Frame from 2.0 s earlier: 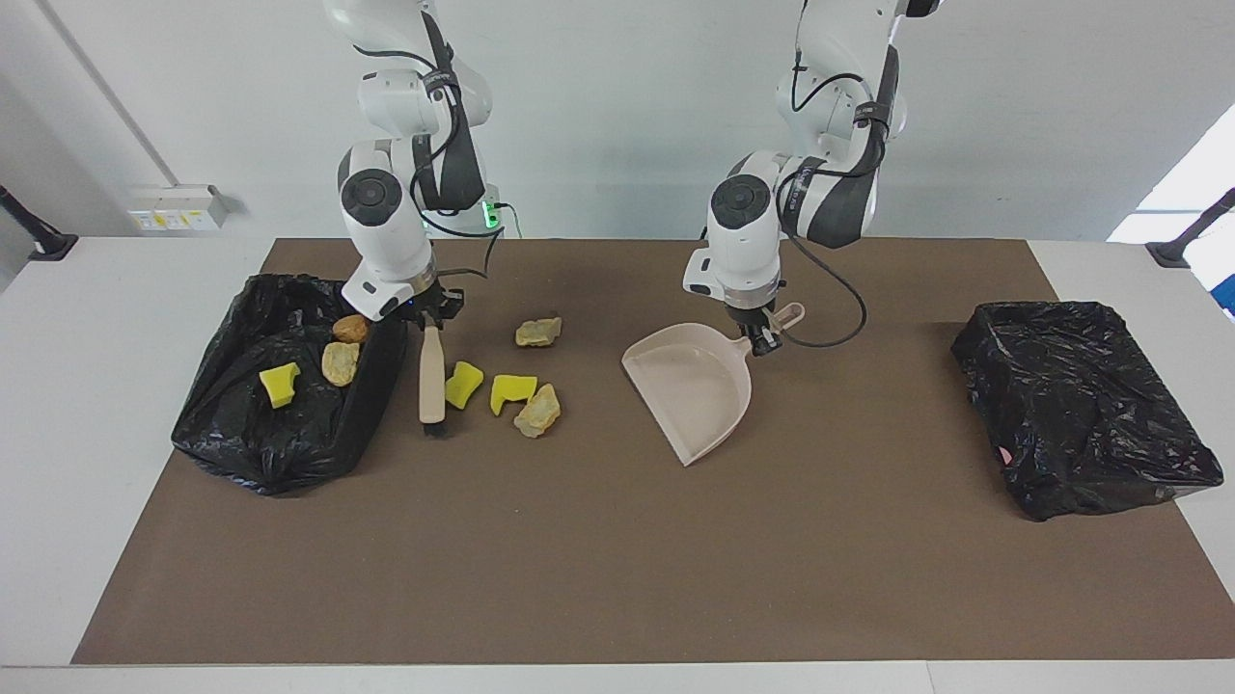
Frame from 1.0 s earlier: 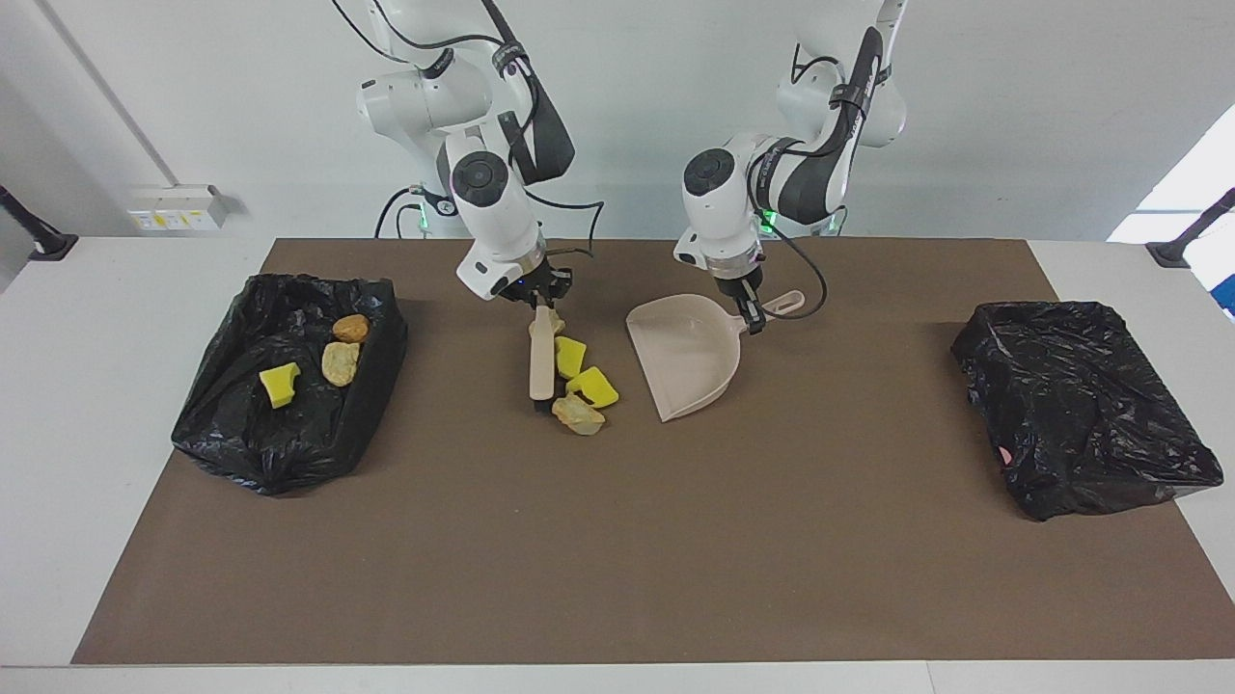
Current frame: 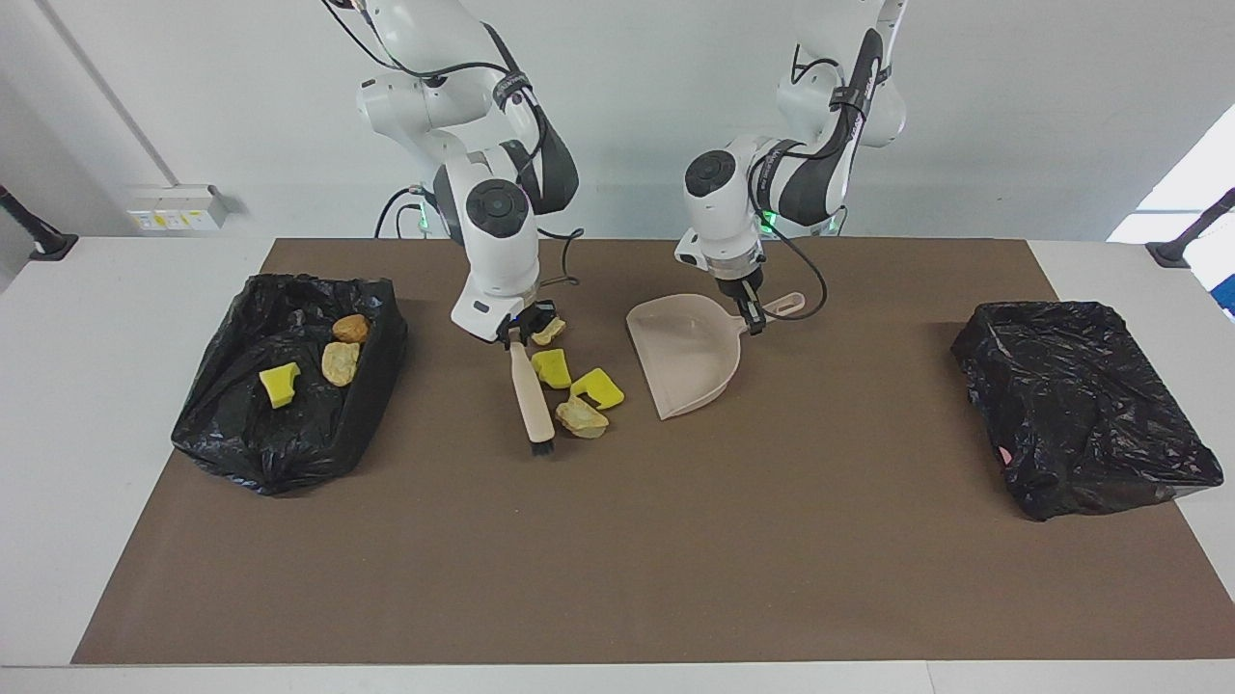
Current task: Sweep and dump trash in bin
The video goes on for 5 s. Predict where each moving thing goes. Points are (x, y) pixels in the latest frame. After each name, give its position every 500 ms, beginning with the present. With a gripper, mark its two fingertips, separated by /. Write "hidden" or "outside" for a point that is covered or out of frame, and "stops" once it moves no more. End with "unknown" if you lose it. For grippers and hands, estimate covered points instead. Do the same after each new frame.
beige hand brush: (529, 393) (608, 367) (634, 349) (575, 336) (548, 328) (527, 320) (556, 323) (616, 321) (651, 314) (625, 311) (598, 305)
yellow sponge piece: (550, 366) (567, 350) (589, 347) (589, 347) (589, 347) (589, 347) (603, 352) (649, 352) (682, 346) (667, 350) (657, 353)
yellow sponge piece: (598, 387) (644, 356) (677, 337) (678, 338) (680, 340) (681, 341) (681, 341) (698, 339) stops
pale bread chunk: (581, 416) (646, 383) (681, 367) (678, 369) (680, 370) (681, 370) (681, 370) (689, 373) stops
small croissant piece: (546, 330) (546, 329) (546, 327) (546, 326) (546, 326) (546, 326) (578, 324) (637, 317) (674, 316) stops
robot's right gripper: (514, 349)/(528, 345) (574, 329)/(587, 323) (617, 306)/(629, 299) (553, 289)/(566, 284) (516, 279)/(530, 279) (515, 273)/(528, 274) (552, 279)/(565, 280) (616, 278)/(629, 277) (645, 271)/(657, 267) (595, 265)/(608, 262) (581, 256)/(594, 252)

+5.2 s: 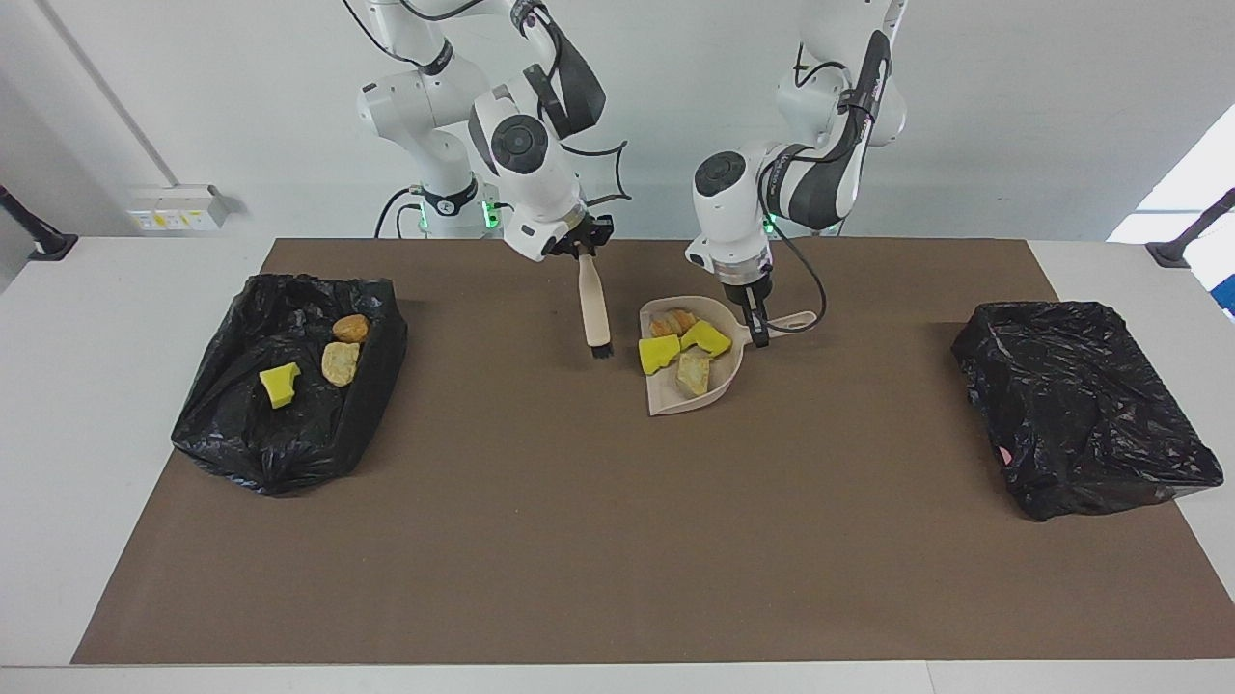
beige hand brush: (592, 303) (596, 293) (613, 281) (668, 278) stops
beige dustpan: (697, 351) (715, 358) (751, 357) (964, 362) (1075, 358) (1131, 355) (1148, 356) (1157, 347) (1175, 326) (1186, 322) (1112, 358)
yellow sponge piece: (658, 353) (678, 358) (711, 359) (927, 364) (1039, 362) (1090, 364) (1089, 369) (1075, 371) (1071, 372) (1075, 376) hidden
yellow sponge piece: (706, 337) (726, 344) (762, 343) (971, 342) (1079, 337) (1136, 336) (1147, 340) (1137, 342) (1133, 345) (1121, 362) hidden
pale bread chunk: (695, 372) (713, 379) (750, 380) (981, 389) (1099, 384) (1149, 381) (1140, 388) (1115, 398) (1095, 408) stops
small croissant piece: (671, 322) (692, 327) (723, 326) (919, 329) (1023, 327) (1077, 328) (1088, 332) (1068, 341) (1030, 360) stops
robot's left gripper: (760, 332)/(764, 345) (798, 341)/(802, 355) (896, 334)/(904, 349) (1039, 330)/(1054, 345) (1162, 309)/(1181, 321) outside outside outside outside outside (1213, 299)/(1229, 315)
robot's right gripper: (579, 256)/(592, 253) (582, 246)/(595, 243) (627, 234)/(640, 232) (660, 245)/(672, 244) (652, 246)/(681, 244) (626, 222)/(677, 219) (561, 229)/(617, 219) (450, 250)/(514, 237) (359, 258)/(427, 252) (288, 254)/(355, 257) (290, 237)/(358, 240)

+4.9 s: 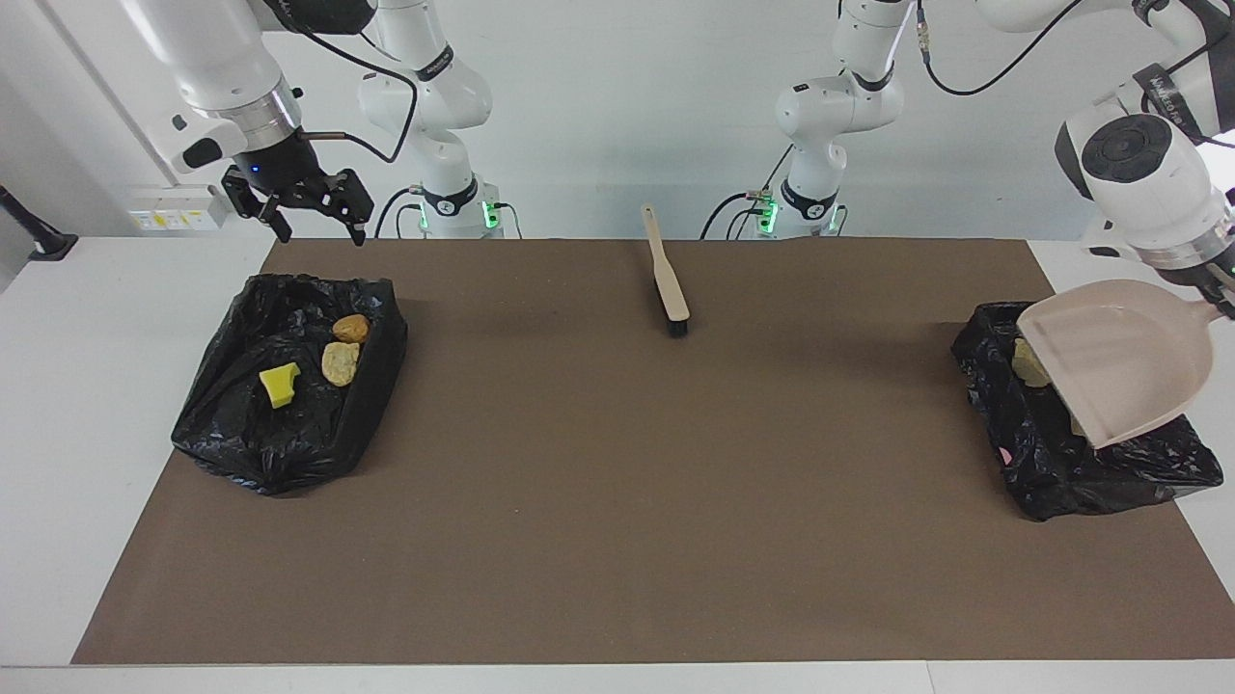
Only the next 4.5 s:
beige dustpan: (1125, 355) (997, 385) (871, 407) (783, 427) (744, 447) (725, 458) (697, 461) stops
robot's left gripper: (1233, 292)/outside (1072, 328)/(1090, 342) (917, 339)/(936, 350) (785, 354)/(804, 359) (735, 379)/(754, 381) (693, 393)/(711, 393) (681, 396)/(715, 397) (725, 374)/(786, 370) (889, 287)/(957, 286) (965, 238)/(1036, 241)

